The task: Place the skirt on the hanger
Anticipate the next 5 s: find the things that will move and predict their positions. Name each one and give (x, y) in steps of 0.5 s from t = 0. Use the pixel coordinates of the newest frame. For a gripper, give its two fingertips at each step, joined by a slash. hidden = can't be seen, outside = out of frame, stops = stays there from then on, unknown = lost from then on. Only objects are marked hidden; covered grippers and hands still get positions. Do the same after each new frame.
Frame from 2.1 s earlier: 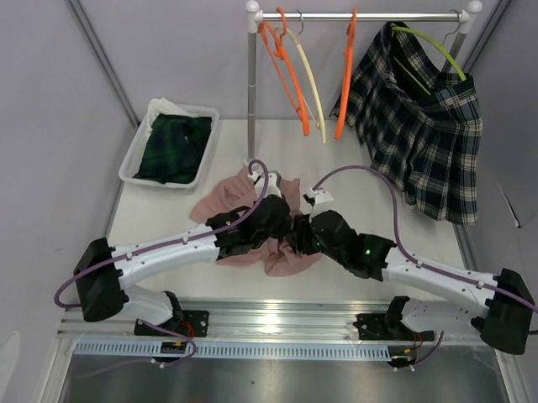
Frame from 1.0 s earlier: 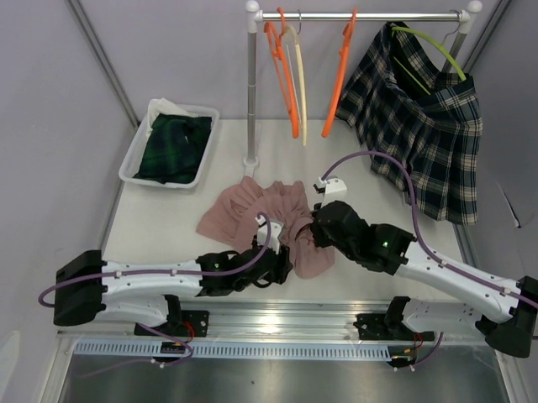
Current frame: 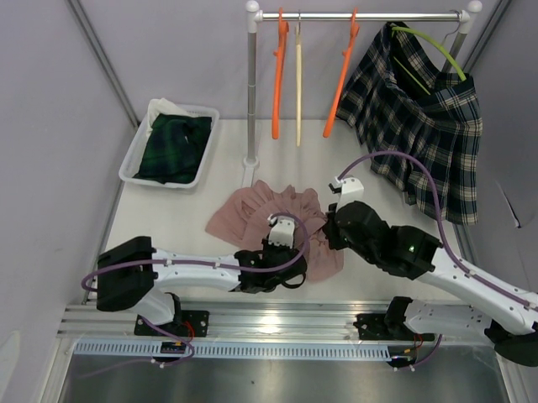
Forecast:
pink ruffled skirt: (277, 230) (288, 234) (290, 238) (302, 254) (303, 254) (303, 254) (303, 254) (294, 252) (289, 251) stops
orange plastic hanger: (341, 71) (339, 71) (338, 70) (340, 70) (339, 69) (342, 69) (340, 68) (339, 67) (340, 67) (343, 67) (354, 70)
robot's left gripper: (281, 252)/(288, 253) (276, 242)/(276, 242) (256, 219)/(256, 219) (245, 225)/(245, 225) (264, 245)/(271, 246) (270, 247)/(279, 248) (271, 239)/(271, 239) (250, 224)/(250, 224) (250, 227)/(250, 227) (246, 226)/(246, 226) (245, 227)/(245, 227)
robot's right gripper: (325, 227)/(325, 227) (329, 222)/(329, 222) (334, 207)/(334, 207) (331, 242)/(331, 242) (324, 250)/(324, 250) (328, 249)/(328, 249) (329, 240)/(343, 236) (323, 194)/(345, 192) (326, 75)/(356, 83) (340, 60)/(368, 70) (353, 67)/(364, 70)

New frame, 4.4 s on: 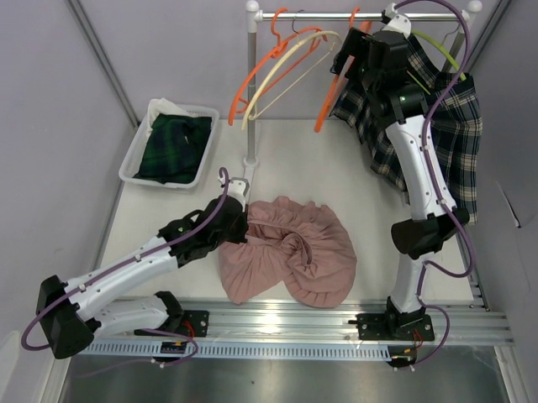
orange plastic hanger: (341, 67) (353, 70) (364, 72) (368, 79) (366, 130) (348, 196) (328, 244) (319, 249) (318, 244) (312, 243) (304, 243)
robot's right gripper: (337, 58)/(366, 69) (351, 67)/(364, 71) (362, 66)/(364, 67) (367, 58)/(370, 58) (377, 93)/(379, 93) (335, 210)/(336, 209) (327, 251)/(328, 250) (317, 250)/(318, 249) (318, 241)/(319, 240) (313, 243)/(314, 242) (301, 245)/(302, 243)

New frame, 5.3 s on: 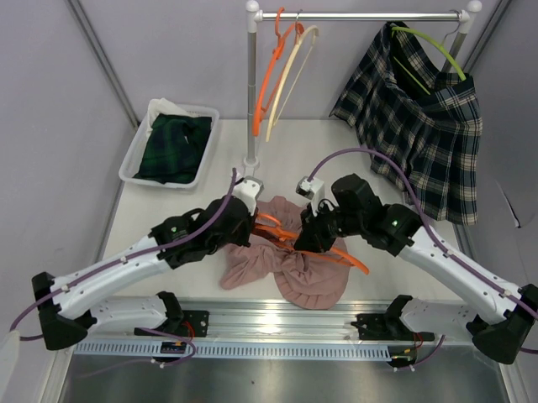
orange plastic hanger: (298, 242) (292, 244) (287, 245) (286, 245) (286, 244) (285, 244) (282, 241) (277, 239) (276, 240) stops
robot's left gripper: (254, 226)/(254, 226) (257, 234)/(258, 234) (256, 231)/(269, 237) (258, 229)/(272, 235) (264, 222)/(279, 228) (274, 223)/(277, 224) (270, 222)/(270, 222) (264, 220)/(264, 220) stops
robot's right gripper: (295, 246)/(296, 244) (290, 246)/(292, 245) (287, 245)/(288, 244) (285, 245)/(286, 244) (285, 245)/(287, 244) (285, 244)/(287, 243) (293, 239)/(311, 231) (326, 238)/(337, 240) (298, 252)/(306, 253) (292, 258)/(300, 258) (293, 261)/(297, 261)

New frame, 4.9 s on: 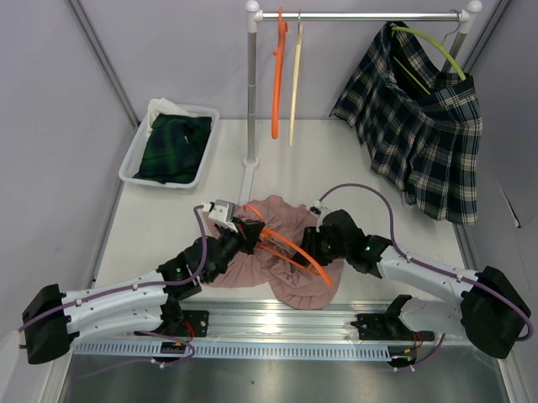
pink ruffled skirt: (277, 252) (279, 250) (282, 249) (286, 249) (288, 249) (289, 249) (290, 249) (290, 249) (289, 249) (284, 249) (280, 249)
orange plastic hanger: (273, 241) (268, 235) (264, 231) (261, 227) (260, 222) (260, 222) (262, 221) (262, 219) (261, 216) (257, 217) (255, 218)
robot's left gripper: (262, 221)/(262, 221) (257, 219)/(257, 219) (250, 213)/(250, 213) (247, 209)/(247, 209) (244, 204)/(244, 204) (242, 206)/(242, 206) (246, 205)/(246, 205) (246, 204)/(246, 204) (243, 202)/(243, 202) (242, 203)/(242, 203) (238, 205)/(238, 205)
robot's right gripper: (292, 261)/(298, 261) (301, 261)/(301, 261) (313, 255)/(313, 255) (320, 247)/(320, 247) (324, 248)/(324, 248) (326, 238)/(326, 238) (331, 240)/(331, 240) (332, 236)/(332, 236) (330, 228)/(330, 228) (329, 227)/(329, 227) (313, 221)/(313, 221)

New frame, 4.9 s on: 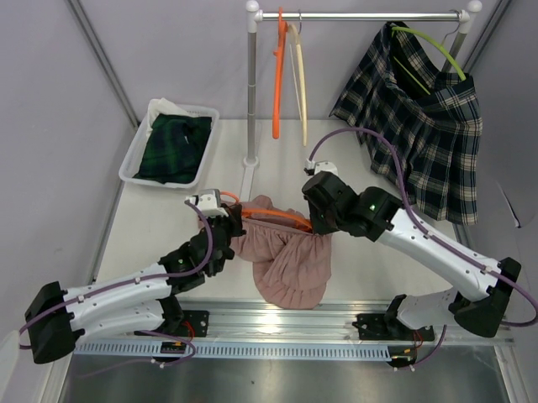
pink ruffled skirt: (280, 249) (280, 247) (279, 245) (297, 248) (311, 252) (314, 259) (324, 260) (347, 246) (372, 188) (377, 125) (380, 104)
orange plastic hanger: (254, 218) (260, 217) (266, 217) (275, 213) (285, 212) (293, 212) (312, 206) (352, 191) (382, 134) (398, 66) (403, 47)
robot's left gripper: (239, 205)/(239, 205) (244, 207)/(244, 207) (258, 204)/(258, 204) (270, 194)/(270, 194) (284, 194)/(284, 194) (290, 194)/(290, 194) (305, 191)/(309, 194) (295, 156)/(324, 171) (245, 152)/(269, 168) (243, 168)/(268, 183) (239, 169)/(264, 184)
robot's right gripper: (315, 223)/(315, 223) (302, 213)/(302, 213) (290, 209)/(290, 209) (292, 208)/(292, 208) (307, 223)/(327, 209) (299, 229)/(318, 212) (317, 225)/(320, 223) (359, 217)/(363, 216) (383, 146)/(386, 146) (399, 70)/(402, 70) (400, 59)/(403, 60)

